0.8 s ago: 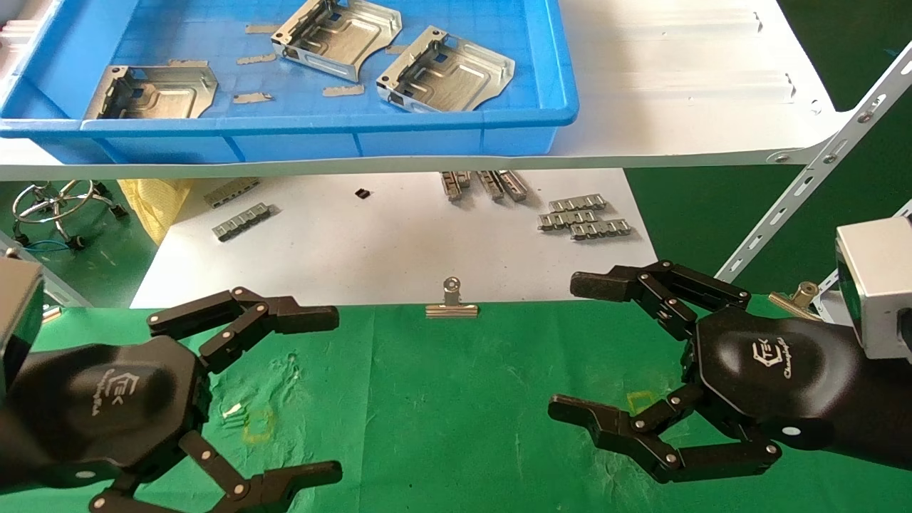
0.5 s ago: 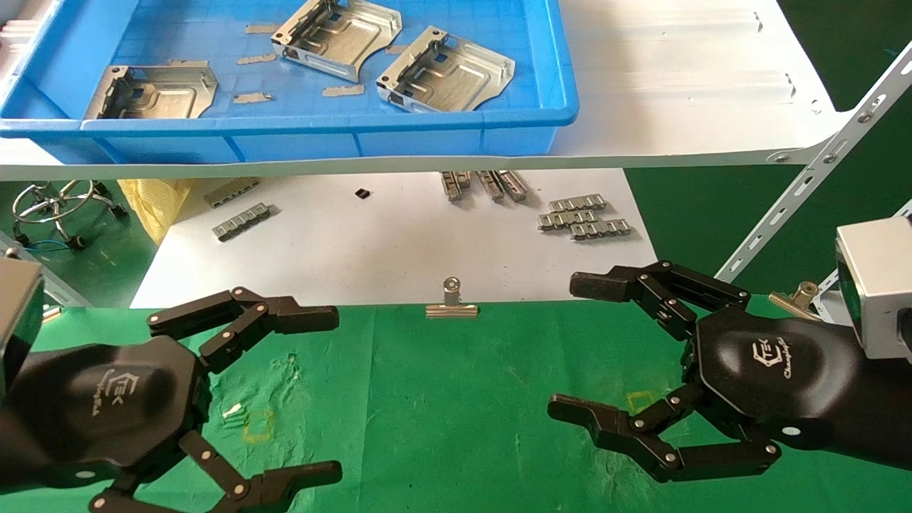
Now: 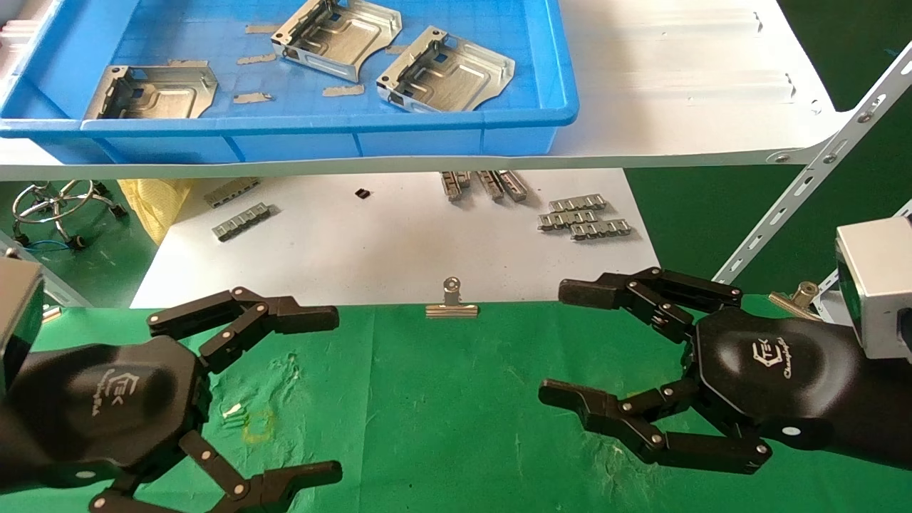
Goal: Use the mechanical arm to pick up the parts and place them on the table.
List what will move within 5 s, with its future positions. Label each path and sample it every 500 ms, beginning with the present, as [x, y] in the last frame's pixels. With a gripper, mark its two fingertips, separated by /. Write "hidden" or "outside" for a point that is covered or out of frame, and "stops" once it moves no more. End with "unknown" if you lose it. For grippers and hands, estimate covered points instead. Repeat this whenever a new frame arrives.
stamped metal bracket: [336, 34] [336, 34] [336, 34] [336, 34] [336, 34] [336, 32] [331, 20] [327, 7] [375, 44] [329, 275] [279, 404]
robot's left gripper: [356, 459]/[351, 331] [356, 459]/[351, 331] [360, 369]/[347, 256] [394, 91]/[356, 26] [382, 27]/outside [355, 24]/outside [342, 24]/[313, 7] outside [375, 3]/outside [360, 196]/[358, 182] [297, 363]/[297, 351]
robot's right gripper: [621, 372]/[625, 291] [610, 349]/[613, 305] [607, 331]/[608, 320] [607, 328]/[607, 323] [607, 328]/[607, 323] [607, 328]/[607, 323] [607, 328]/[607, 323] [607, 328]/[607, 323] [607, 333]/[608, 318] [611, 352]/[614, 303] [622, 374]/[626, 289]

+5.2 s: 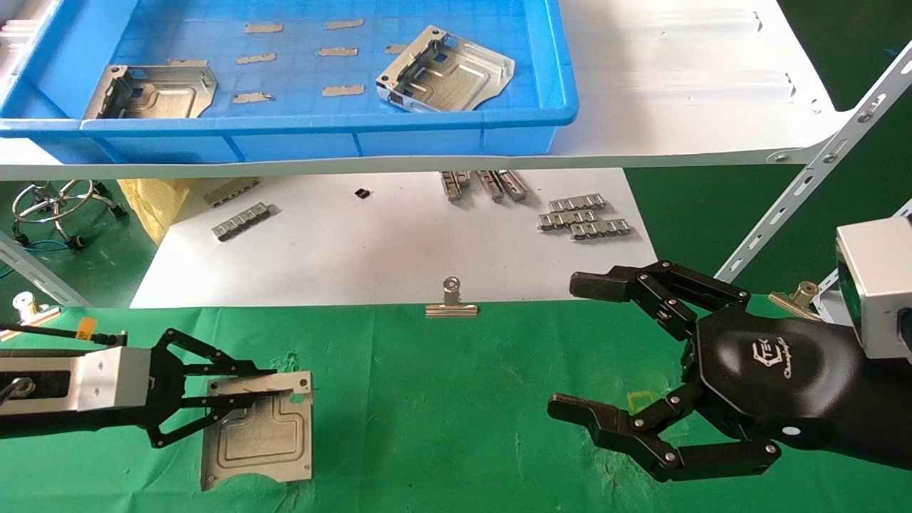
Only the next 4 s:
robot's left gripper: [283, 380]/[284, 369] [277, 390]/[278, 380] [291, 380]/[291, 361] [307, 388]/[298, 346] [316, 388]/[302, 327] [331, 380]/[316, 308] [343, 384]/[329, 300] [352, 423]/[343, 314] [357, 472]/[354, 338]

